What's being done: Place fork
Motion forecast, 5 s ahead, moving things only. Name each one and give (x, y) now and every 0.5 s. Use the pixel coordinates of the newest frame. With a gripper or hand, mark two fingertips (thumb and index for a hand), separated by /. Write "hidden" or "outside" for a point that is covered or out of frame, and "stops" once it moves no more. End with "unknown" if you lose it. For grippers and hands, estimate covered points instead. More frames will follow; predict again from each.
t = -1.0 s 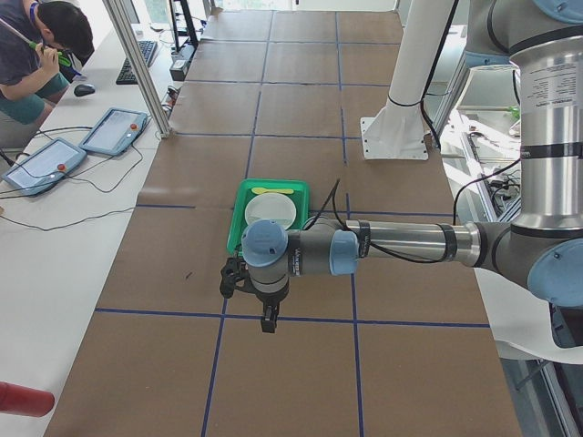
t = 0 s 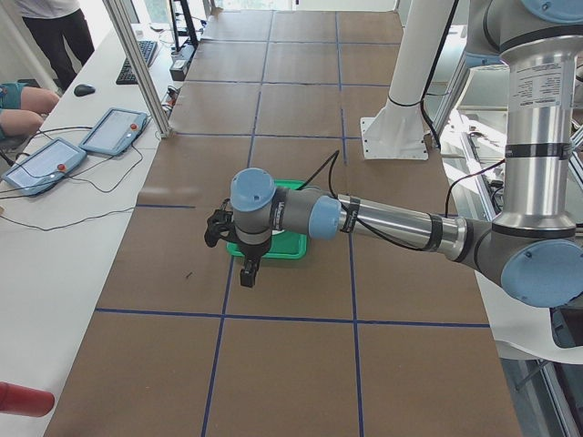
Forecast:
black robot gripper: (247, 287)/(249, 281) (260, 243)/(261, 237) (265, 233)/(266, 228) (269, 224)/(270, 219) (271, 227)/(272, 222) (271, 227)/(271, 223) (271, 226)/(271, 222) (271, 225)/(271, 222) stops
human hand on the left: outside outside outside outside outside outside (5, 87)/(11, 93) (10, 84)/(17, 90) (17, 82)/(24, 88) (19, 67)/(27, 72) (19, 52)/(28, 57)
human hand on the right: outside outside outside (7, 76)/(11, 81) (43, 80)/(48, 85) (61, 80)/(68, 80) (69, 77)/(77, 75) (69, 74)/(77, 74) (71, 69)/(78, 71) (65, 60)/(67, 64) (57, 56)/(58, 61)

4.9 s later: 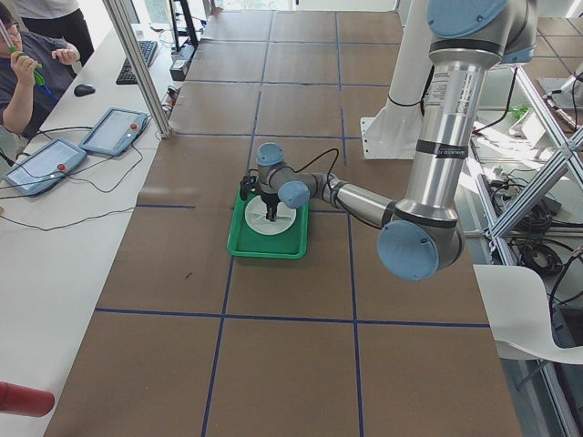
pale green plastic fork: (271, 217) (273, 221) (274, 226) (270, 233) (266, 240) (264, 244) (265, 246) (265, 246) hidden hidden hidden
black robot gripper: (271, 220)/(271, 218) (273, 225)/(273, 222) (275, 230)/(275, 227) (272, 236)/(272, 234) (269, 243)/(269, 240) (266, 246)/(266, 243) (263, 246)/(264, 241) (245, 242)/(247, 238) (243, 263)/(245, 258) (249, 296)/(251, 291) (255, 324)/(257, 319)
human hand on the left: (19, 53)/(28, 57) (18, 50)/(24, 54) (17, 46)/(20, 51) (17, 46)/(22, 51) (17, 45)/(23, 51) (18, 45)/(24, 51) (19, 45)/(25, 51) (20, 45)/(25, 51) (16, 46)/(21, 52) (9, 47)/(15, 53) (3, 48)/(10, 53)
human hand on the right: (55, 55)/(55, 59) (75, 69)/(77, 73) (95, 83)/(99, 87) (98, 82)/(102, 87) (101, 82)/(106, 87) (103, 82)/(109, 87) (104, 82)/(110, 88) (107, 88)/(113, 92) (105, 90)/(110, 95) (99, 92)/(104, 96) (95, 93)/(98, 97)

